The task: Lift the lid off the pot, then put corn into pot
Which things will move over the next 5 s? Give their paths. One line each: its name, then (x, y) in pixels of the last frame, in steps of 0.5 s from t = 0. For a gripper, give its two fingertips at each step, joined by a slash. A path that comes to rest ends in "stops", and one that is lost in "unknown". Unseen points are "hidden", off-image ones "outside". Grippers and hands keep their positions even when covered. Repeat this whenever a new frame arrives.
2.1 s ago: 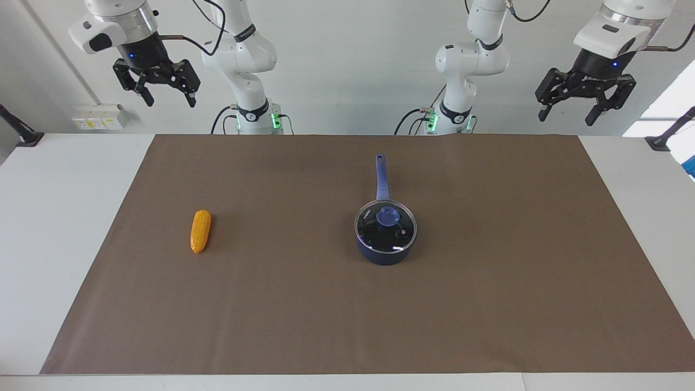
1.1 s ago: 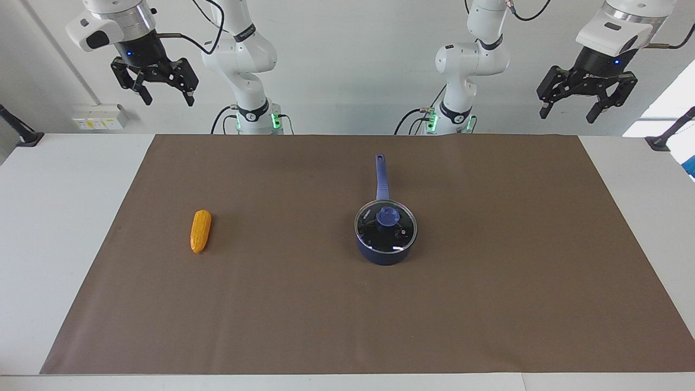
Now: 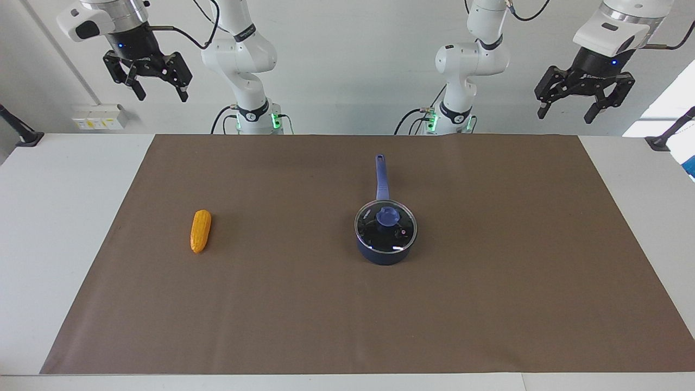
yellow corn cob: (201, 231) (201, 231) (201, 231) (201, 231) (201, 231) (201, 231) (202, 231) (197, 227) (188, 214) (184, 199) (183, 193)
robot's left gripper: (543, 116)/(587, 120) (542, 117)/(587, 121) (513, 117)/(557, 125) (443, 141)/(483, 150) (377, 161)/(412, 170) (362, 195)/(395, 203) (370, 211)/(401, 219) (370, 215)/(401, 223) (377, 220)/(398, 225) stops
robot's right gripper: (144, 98)/(183, 99) (136, 109)/(177, 110) (140, 180)/(179, 182) (167, 218)/(201, 220) (184, 229)/(214, 231) (187, 235)/(216, 237) (195, 238)/(208, 238) (182, 229)/(196, 230) (177, 213)/(192, 214) (175, 204)/(190, 204) (176, 200)/(191, 200)

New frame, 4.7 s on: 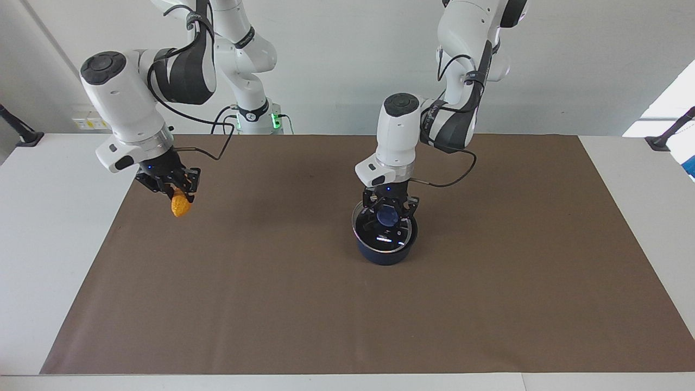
yellow corn cob: (182, 193) (184, 193) (195, 192) (241, 188) (315, 182) (364, 199) (386, 213) (387, 223) (384, 229) (382, 230) (378, 231)
glass lid with blue knob: (383, 224) (391, 217) (408, 213) (455, 218) (509, 224) (524, 232) (522, 237) stops
robot's left gripper: (378, 220)/(397, 226) (378, 214)/(398, 219) (399, 205)/(421, 208) (451, 215)/(474, 215) (509, 222)/(530, 220) (525, 234)/(545, 232) (522, 236)/(542, 235) (520, 236)/(542, 234) (520, 237)/(553, 234) (532, 208)/(570, 206) (544, 159)/(585, 159)
robot's right gripper: (176, 200)/(191, 200) (176, 200)/(191, 200) (184, 199)/(199, 198) (232, 194)/(247, 194) (309, 187)/(322, 188) (351, 203)/(362, 206) (380, 223)/(391, 227) (378, 234)/(389, 238) (376, 234)/(387, 238) (371, 231)/(393, 238) (362, 218)/(389, 226)

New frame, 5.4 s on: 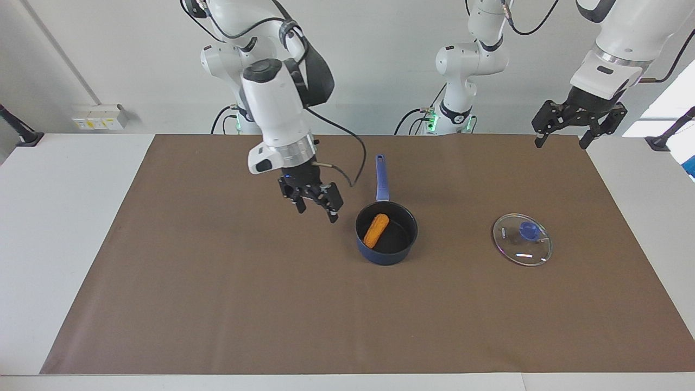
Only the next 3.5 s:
robot's left gripper: (540, 145)/(582, 146) (539, 135)/(581, 136) (537, 134)/(579, 135) (538, 132)/(580, 133) (537, 131)/(579, 132) stops
robot's right gripper: (303, 212)/(332, 221) (206, 198)/(239, 205) (170, 168)/(204, 175) (154, 137)/(190, 143) (129, 127)/(166, 130) (134, 125)/(172, 128) (135, 125)/(173, 128) (148, 126)/(187, 128)

